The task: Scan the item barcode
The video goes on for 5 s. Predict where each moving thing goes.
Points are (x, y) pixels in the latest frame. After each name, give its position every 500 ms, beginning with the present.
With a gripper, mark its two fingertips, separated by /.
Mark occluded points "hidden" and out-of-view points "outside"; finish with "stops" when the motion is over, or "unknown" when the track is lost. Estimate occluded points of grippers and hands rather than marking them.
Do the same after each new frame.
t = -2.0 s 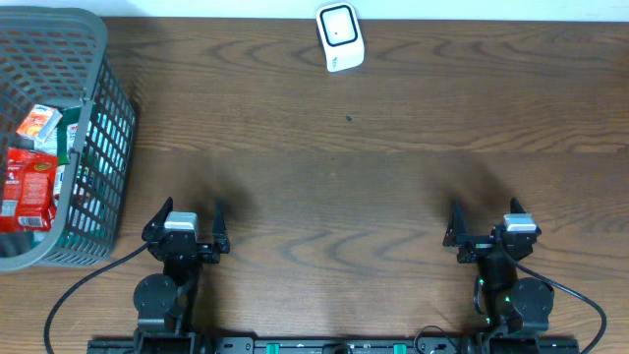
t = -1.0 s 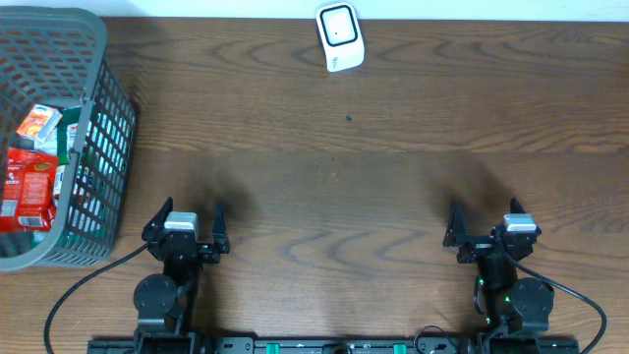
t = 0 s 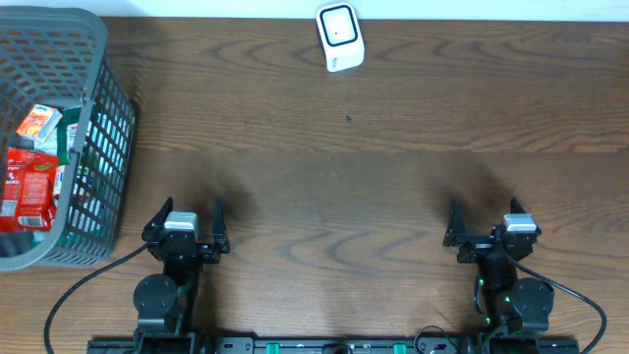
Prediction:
robot's left gripper: (173, 202)/(220, 207) (173, 202)/(220, 207) (189, 205)/(233, 212) (183, 183)/(235, 194) (158, 46)/(229, 55) outside/(63, 79) outside/(15, 116) outside/(46, 135) (19, 171)/(68, 145) (36, 182)/(83, 158) (49, 195)/(93, 172)

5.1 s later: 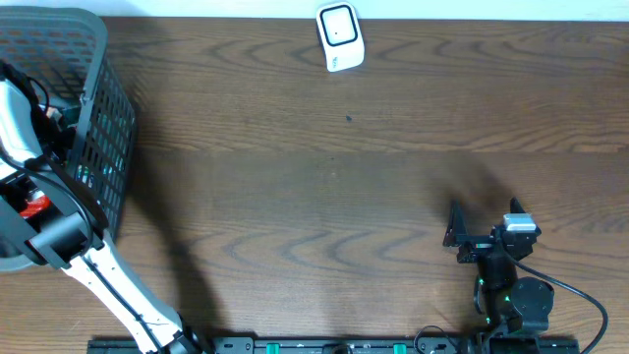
white jar with green lid: (74, 183) (76, 179) (78, 176) hidden hidden (27, 132) hidden (238, 132) (269, 149) (308, 170) (339, 187)
robot's left gripper: (50, 194)/(91, 171) (50, 190)/(90, 166) (54, 192)/(92, 168) (61, 186)/(98, 161) (65, 181)/(92, 163) (5, 133)/(39, 113) outside/(1, 60) (185, 107)/(228, 99) (308, 164)/(341, 165) (325, 186)/(355, 189) (330, 181)/(360, 184)

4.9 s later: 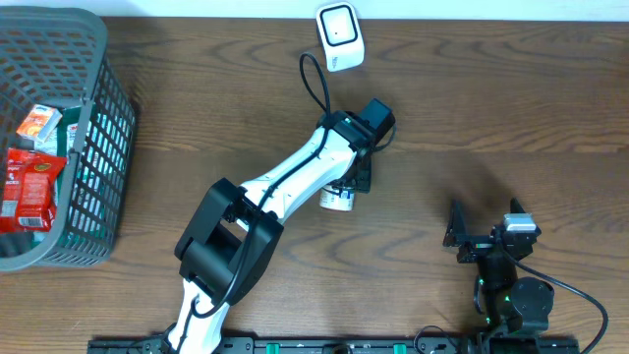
robot's left gripper: (329, 182)/(359, 185) (328, 185)/(365, 189) (324, 187)/(365, 191) (325, 195)/(360, 201) (329, 198)/(365, 203) (331, 195)/(364, 199) (329, 194)/(371, 200) (322, 174)/(367, 181) (209, 89)/(265, 82) outside/(13, 97) outside/(27, 160)

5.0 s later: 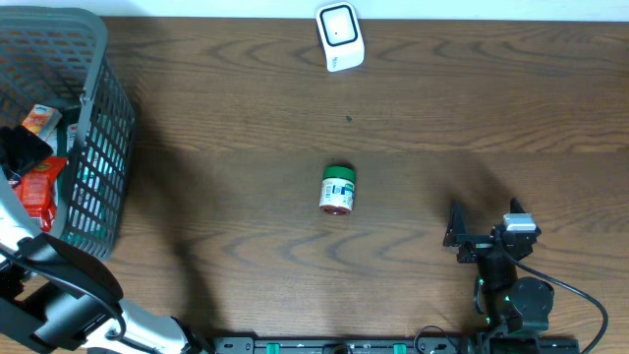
red snack pouch: (30, 191) (30, 191) (30, 191) (25, 193) (14, 193) (39, 189) (133, 180) (227, 171) (261, 175) (265, 177) (267, 177)
robot's left gripper: outside/(27, 160) outside/(39, 164) (6, 199)/(54, 177) (7, 201)/(33, 189) (11, 194)/(15, 192) outside (129, 123)/(137, 120) (246, 161)/(252, 160) (248, 166)/(284, 159) (270, 152)/(272, 151) (270, 172)/(276, 171)

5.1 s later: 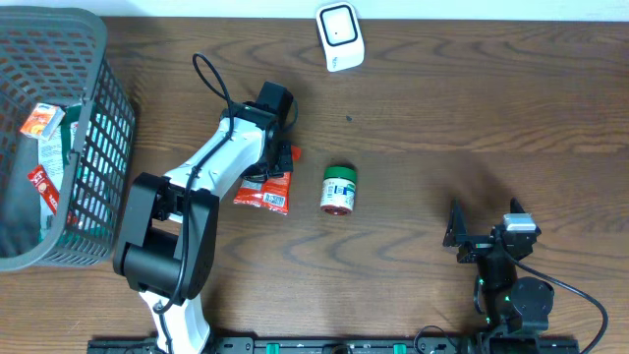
robot's left gripper: (270, 172)/(276, 171) (275, 141)/(281, 141) (273, 166)/(281, 165) (258, 153)/(275, 152) (250, 186)/(266, 185) (253, 183)/(269, 181) (240, 158)/(256, 156) (239, 169)/(254, 166) (245, 171)/(260, 169) (235, 166)/(243, 164) (240, 183)/(246, 182)

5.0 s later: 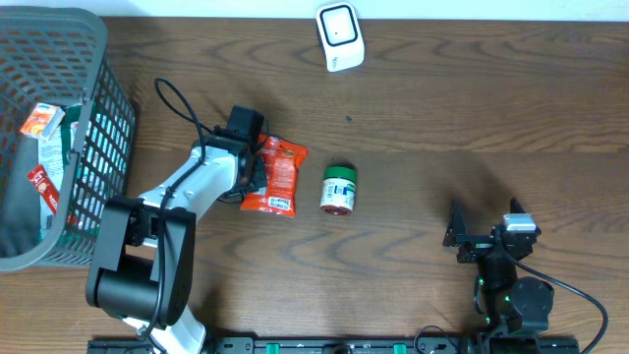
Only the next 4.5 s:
red snack pouch: (274, 175) (282, 176) (290, 177) (296, 178) stops
thin red stick sachet: (53, 196) (53, 196) (53, 196) (53, 196) (53, 196) (53, 196) (53, 196) (53, 196) (50, 191) (36, 150)
robot's left gripper: (240, 183)/(246, 182) (250, 173)/(257, 172) (264, 178)/(271, 177) (237, 136)/(268, 135) (46, 93)/(85, 72) outside/(5, 147) (19, 202)/(43, 177) (37, 214)/(57, 192) (47, 204)/(52, 198) (8, 146)/(9, 144)

